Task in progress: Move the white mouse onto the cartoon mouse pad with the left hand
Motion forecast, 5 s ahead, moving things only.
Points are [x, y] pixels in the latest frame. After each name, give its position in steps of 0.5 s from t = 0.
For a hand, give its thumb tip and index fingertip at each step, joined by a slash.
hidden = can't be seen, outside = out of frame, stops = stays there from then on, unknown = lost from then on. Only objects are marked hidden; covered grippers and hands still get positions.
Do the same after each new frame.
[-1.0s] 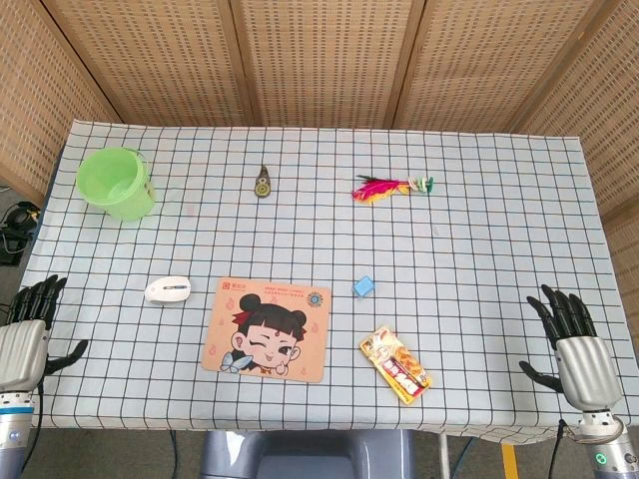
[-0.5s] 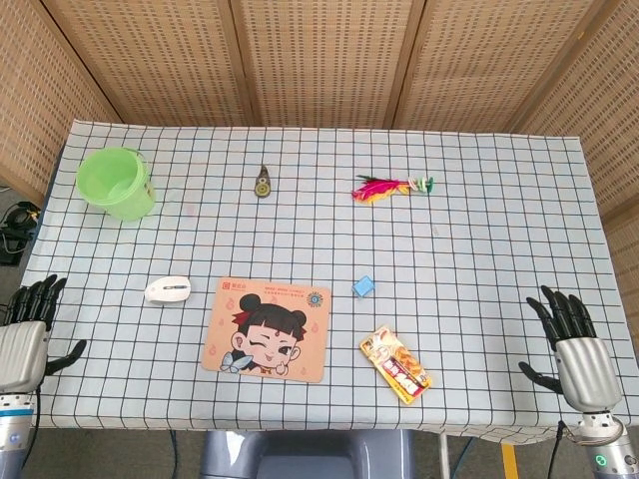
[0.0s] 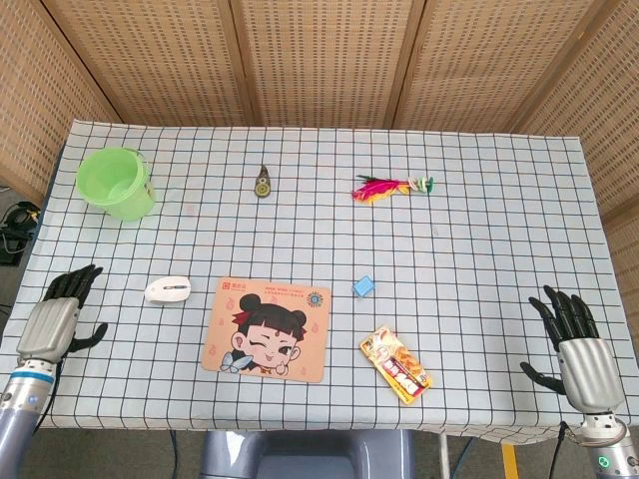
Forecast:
white computer mouse: [168, 289] [168, 289] [168, 289] [168, 290] [168, 292] [177, 295] [192, 296] [204, 296] stops
left robot hand: [106, 324]/[102, 268] [120, 304]/[126, 258] [135, 303]/[142, 261] [153, 308]/[162, 266] [151, 314]/[161, 274] [158, 324]/[170, 284] [174, 333]/[190, 293] [191, 339]/[209, 298] [192, 327]/[210, 279] [187, 307]/[213, 263] [195, 309]/[226, 273]
right robot hand: [521, 363]/[530, 298] [524, 362]/[534, 297] [525, 362]/[535, 296] [525, 362]/[536, 296] [526, 362]/[537, 296] [525, 363]/[536, 297] [525, 363]/[536, 297] [525, 363]/[537, 297] [525, 363]/[536, 297] [528, 360]/[541, 295] [534, 356]/[550, 290]

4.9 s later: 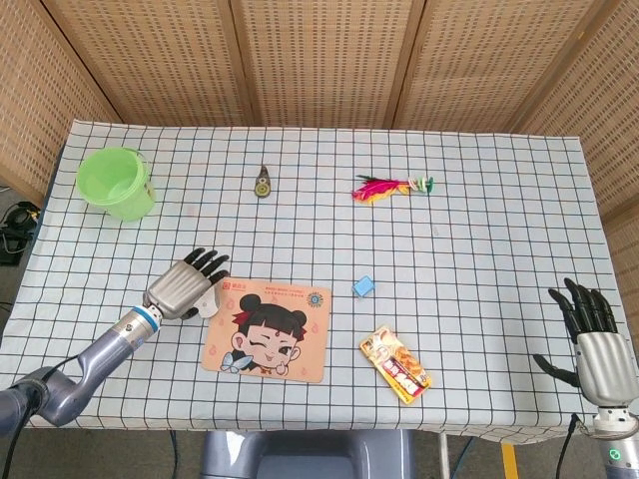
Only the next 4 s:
white computer mouse: [204, 296] [204, 296] [204, 296] [204, 296] [224, 299] [254, 312] [272, 325] stops
left robot hand: [197, 309]/[228, 272] [191, 309]/[221, 276] [194, 312]/[222, 282] [197, 311]/[220, 288] [215, 312]/[242, 292] [240, 324]/[274, 307] [254, 334]/[290, 320] [252, 338]/[291, 323] [234, 325]/[268, 300]
right robot hand: [534, 356]/[550, 290] [535, 354]/[549, 289] [535, 354]/[550, 289] [536, 354]/[551, 289] [540, 352]/[557, 287] [546, 349]/[565, 285] [550, 348]/[570, 283] [549, 348]/[567, 284] [542, 351]/[557, 288]

